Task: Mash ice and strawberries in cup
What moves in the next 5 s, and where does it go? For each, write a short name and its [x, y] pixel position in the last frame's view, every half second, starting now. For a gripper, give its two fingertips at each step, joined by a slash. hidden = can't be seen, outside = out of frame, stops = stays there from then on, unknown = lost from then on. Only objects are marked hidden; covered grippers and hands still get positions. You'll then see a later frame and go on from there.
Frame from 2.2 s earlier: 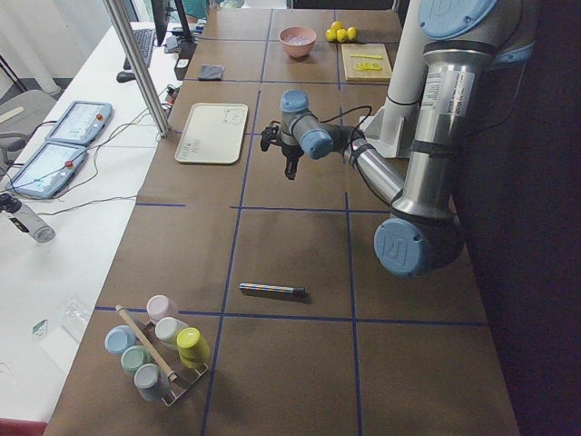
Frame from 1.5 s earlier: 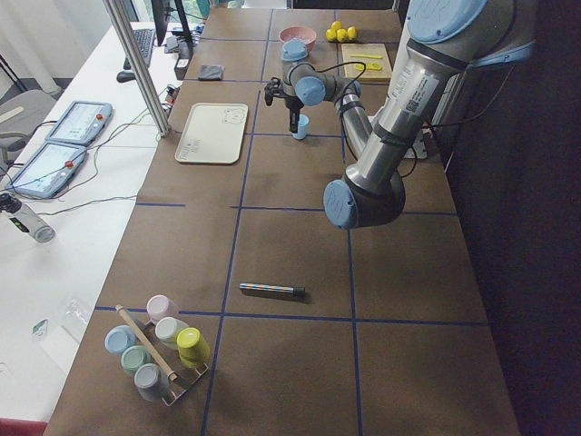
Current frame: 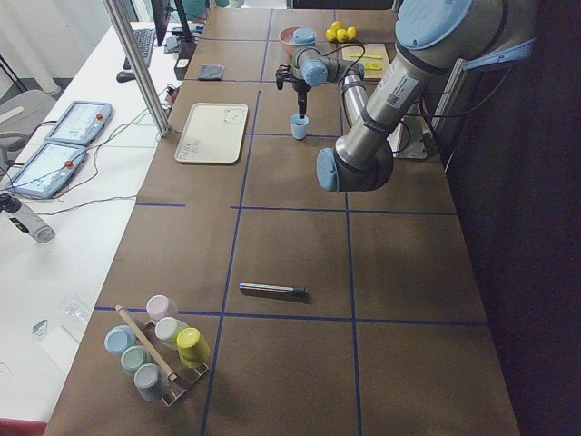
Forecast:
robot's left gripper: [302, 120]/[301, 106] [289, 138]/[292, 123] [260, 181]/[269, 164] [251, 240]/[264, 220] [249, 276]/[261, 253] [248, 295]/[257, 272] [248, 299]/[255, 277] [249, 301]/[256, 279] [251, 298]/[257, 277] [253, 297]/[259, 278] [257, 287]/[259, 280]

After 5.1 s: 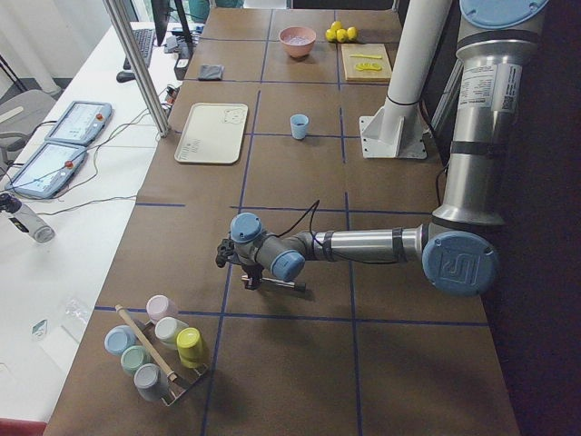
steel muddler with black tip: [274, 282] [252, 248] [233, 202] [232, 146] [246, 116] [268, 98] [290, 81] [293, 89] [296, 101] stops
robot's left gripper: [257, 283]/[259, 275] [232, 246]/[236, 239] [211, 196]/[217, 191] [217, 150]/[224, 146] [241, 103]/[248, 101] [271, 73]/[278, 72] [287, 68]/[294, 67] [288, 82]/[295, 81] [293, 91]/[300, 89] stops

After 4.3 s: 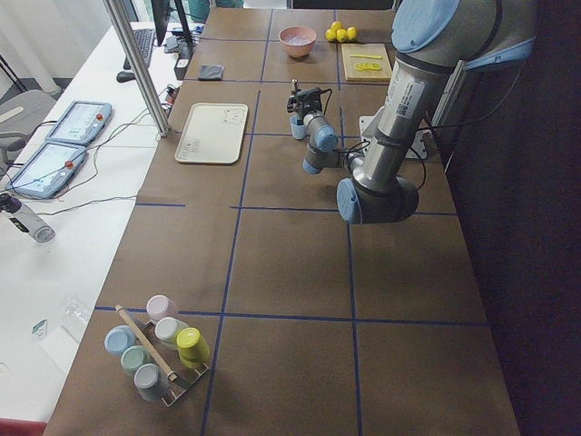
steel muddler with black tip: [297, 107] [296, 104] [296, 101] [288, 110] [277, 123] [266, 137] [264, 173] [265, 218] [267, 263] [273, 285] [277, 291]
robot's left gripper: [293, 94]/[299, 92] [293, 96]/[300, 94] [289, 82]/[296, 80] [279, 64]/[286, 62] [260, 78]/[266, 76] [251, 120]/[257, 117] [240, 179]/[244, 174] [247, 242]/[249, 236] [250, 278]/[251, 271] [258, 292]/[260, 285] [260, 297]/[262, 287]

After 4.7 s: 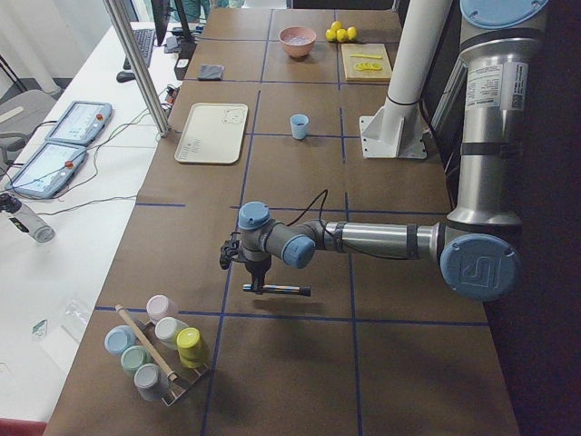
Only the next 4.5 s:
robot's left gripper: [260, 294]/[261, 287] [259, 299]/[263, 283] [257, 292]/[263, 268] [243, 324]/[254, 294] [249, 336]/[255, 301] [252, 335]/[258, 299] [255, 337]/[262, 302] [267, 339]/[272, 304] stops

